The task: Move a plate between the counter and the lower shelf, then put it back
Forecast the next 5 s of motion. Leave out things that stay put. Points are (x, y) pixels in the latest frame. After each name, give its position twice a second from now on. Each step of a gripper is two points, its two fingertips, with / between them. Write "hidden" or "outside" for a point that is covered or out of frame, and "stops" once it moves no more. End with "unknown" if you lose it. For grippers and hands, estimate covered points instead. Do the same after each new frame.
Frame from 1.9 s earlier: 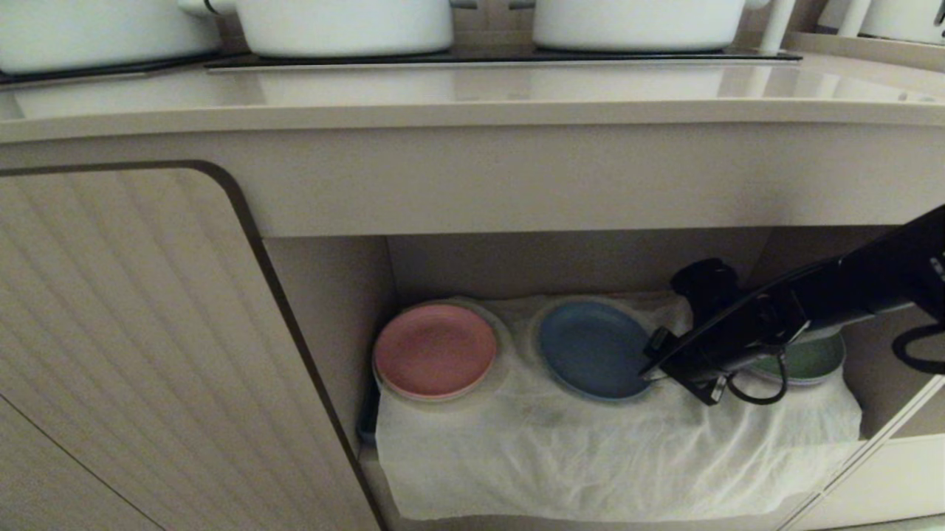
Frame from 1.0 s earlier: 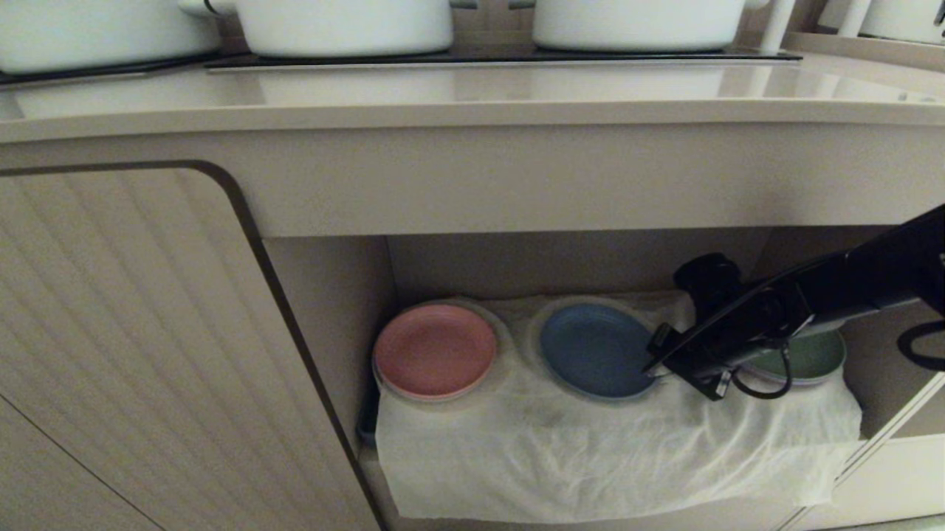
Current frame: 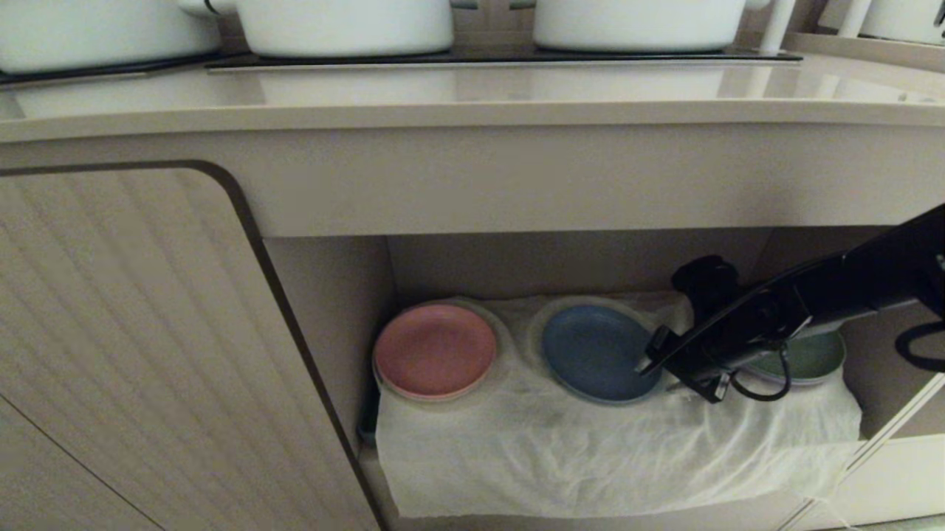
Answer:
robot's right gripper: (642, 372)/(671, 394) (635, 367)/(681, 401) (634, 371)/(689, 408) (636, 374)/(696, 412) (642, 385)/(706, 424) (641, 393)/(710, 434) (653, 415)/(727, 457) (687, 443)/(728, 466) (727, 477)/(730, 478) (749, 500)/(752, 502) (780, 524)/(784, 525)

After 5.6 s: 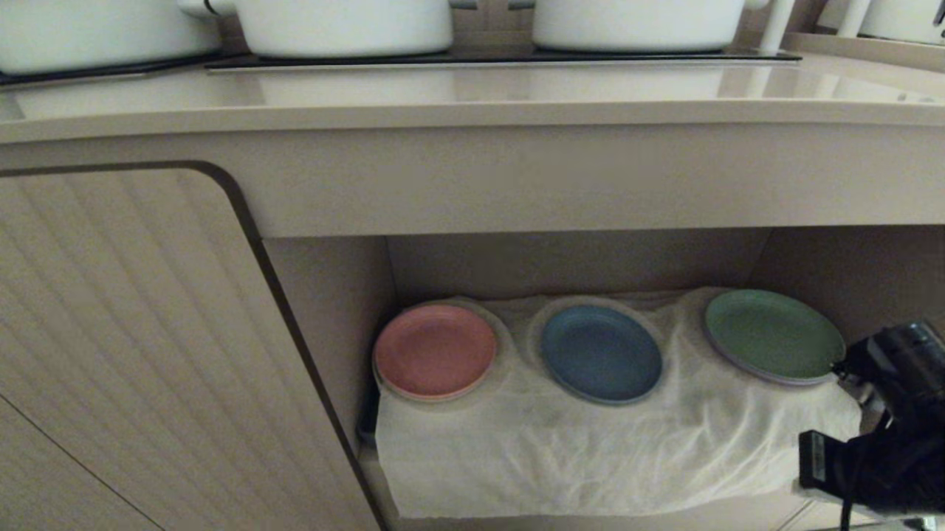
robot's right gripper: (801, 496)/(804, 498) (844, 479)/(847, 480) (880, 466)/(884, 466) (929, 503)/(933, 502) outside outside outside outside stops

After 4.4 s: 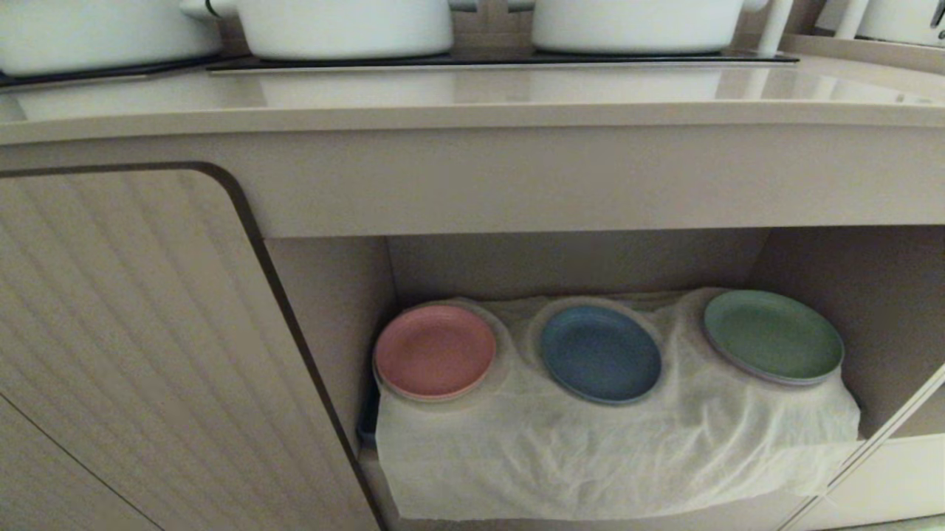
robot's right gripper: outside outside outside outside outside (910, 457)/(913, 456) (815, 461)/(818, 461) (754, 448)/(757, 447) (721, 425)/(724, 425) (693, 403)/(695, 403) (665, 389)/(667, 389)

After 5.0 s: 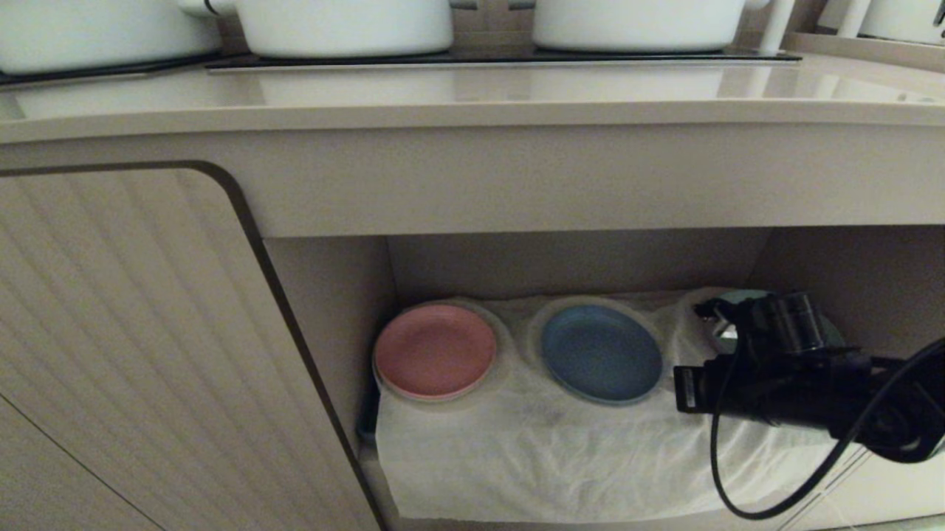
robot's right gripper: (665, 389)/(667, 389) (655, 389)/(657, 389) (656, 386)/(659, 387) (641, 375)/(675, 384) (625, 369)/(672, 381) (607, 363)/(657, 375) (605, 367)/(657, 379) stops

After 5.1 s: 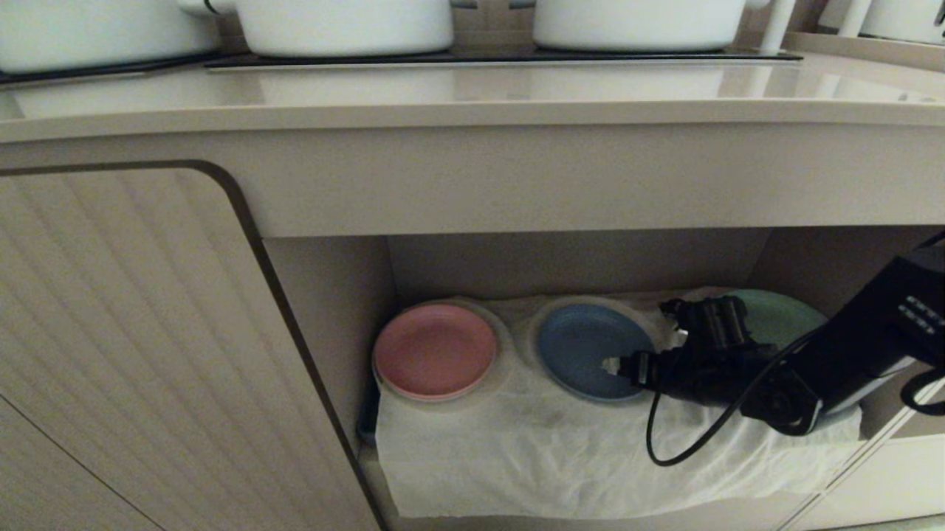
blue plate: (595, 353) (595, 353) (594, 352) (589, 351) (582, 351) (580, 355) (582, 369) (587, 382) (592, 391) (597, 397) (602, 406)
robot's right gripper: (604, 371)/(656, 383) (603, 371)/(656, 382) (607, 373)/(653, 381) (627, 378)/(633, 379) (631, 378)/(636, 379) (632, 377)/(637, 378) (637, 379)/(640, 380) (642, 380)/(645, 380) (649, 388)/(653, 389) (654, 391)/(658, 392) (664, 399)/(667, 399)

